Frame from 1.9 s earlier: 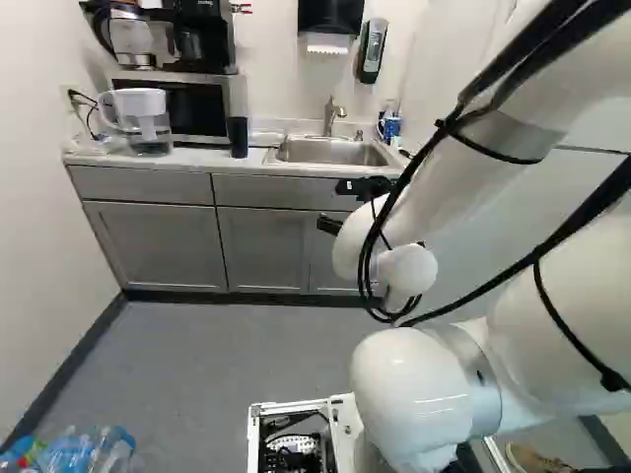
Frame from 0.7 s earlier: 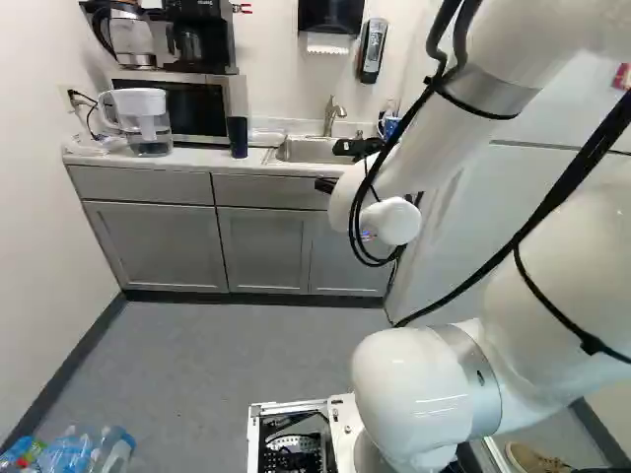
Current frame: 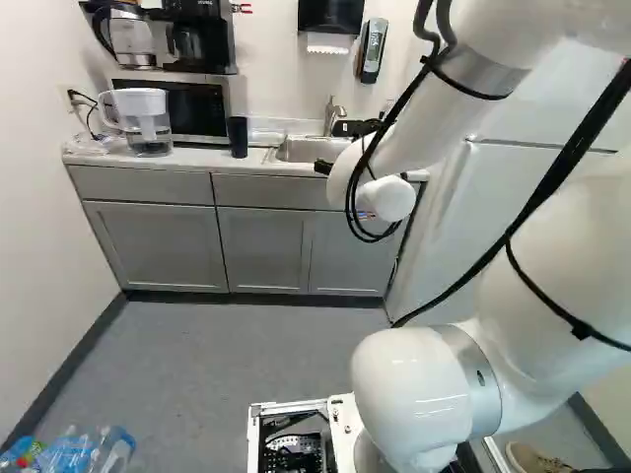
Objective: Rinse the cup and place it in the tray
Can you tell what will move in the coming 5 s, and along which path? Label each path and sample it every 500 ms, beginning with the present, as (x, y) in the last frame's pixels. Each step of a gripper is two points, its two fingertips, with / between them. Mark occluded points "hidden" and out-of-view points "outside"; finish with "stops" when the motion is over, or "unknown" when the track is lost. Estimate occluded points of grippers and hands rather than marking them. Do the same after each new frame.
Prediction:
black two-finger gripper: (317, 163)/(380, 166) (317, 154)/(381, 157) (317, 145)/(381, 148) (317, 139)/(382, 142) (317, 134)/(382, 137) (317, 130)/(382, 133) (318, 127)/(383, 130) (318, 123)/(383, 126) stops

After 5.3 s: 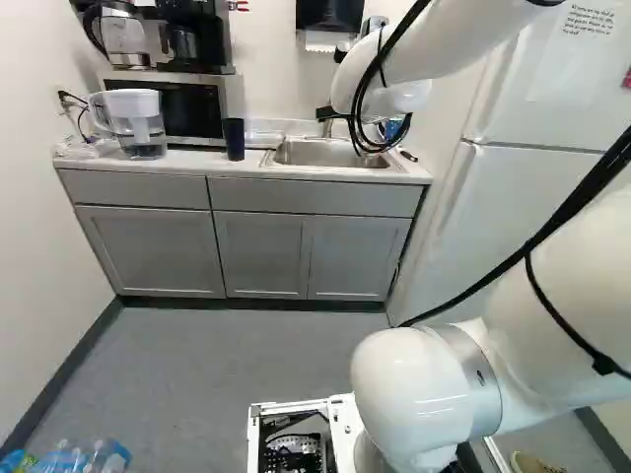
dark blue cup: (234, 139) (230, 142) (235, 144) (248, 146) (250, 149) (244, 153) (242, 157) (242, 160) stops

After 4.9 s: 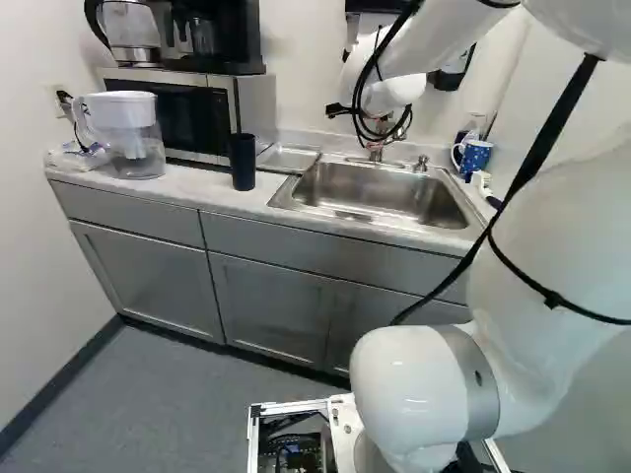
black two-finger gripper: (329, 115)/(386, 118) (336, 114)/(388, 117) (339, 112)/(388, 115) (342, 112)/(389, 114) (344, 109)/(389, 112) (345, 103)/(390, 106) (346, 101)/(391, 103) (341, 101)/(389, 104) (335, 102)/(386, 104) (328, 113)/(385, 116) (327, 129)/(385, 132)

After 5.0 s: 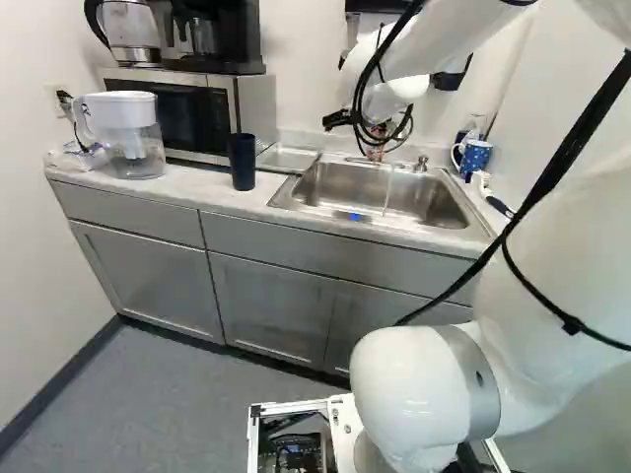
black two-finger gripper: (327, 129)/(385, 132) (331, 144)/(387, 146) (337, 159)/(391, 161) (347, 165)/(401, 168) (358, 167)/(412, 172) (354, 167)/(407, 171) (345, 166)/(398, 169) (336, 165)/(389, 168) (320, 168)/(372, 170) (305, 169)/(356, 170) (288, 169)/(339, 169)

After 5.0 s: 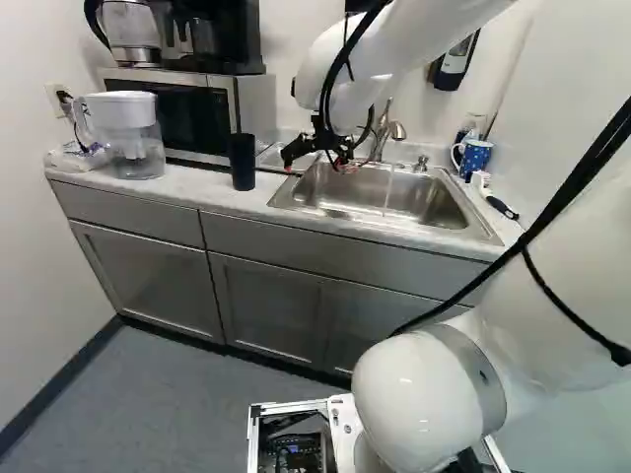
black two-finger gripper: (288, 169)/(339, 169) (270, 171)/(321, 169) (253, 171)/(304, 167) (236, 171)/(286, 165) (228, 171)/(279, 164) (227, 170)/(277, 163) (224, 168)/(275, 161) (220, 166)/(272, 159) (217, 166)/(269, 159) (215, 162)/(269, 156) (215, 157)/(269, 152)

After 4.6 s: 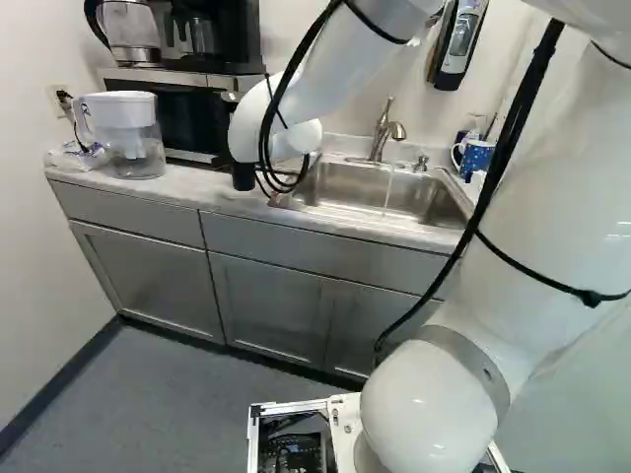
dark blue cup: (242, 162) (242, 162) (242, 162) (242, 162) (242, 162) (242, 162) (244, 158) (248, 153) (252, 147) (268, 138) (283, 134)
black two-finger gripper: (215, 161)/(269, 155) (215, 156)/(269, 151) (215, 154)/(269, 149) (216, 153)/(267, 148) (220, 154)/(263, 150) (224, 154)/(259, 151) (229, 152)/(260, 149) (233, 146)/(264, 144) (238, 141)/(268, 139) (254, 131)/(284, 130) (269, 127)/(299, 127)

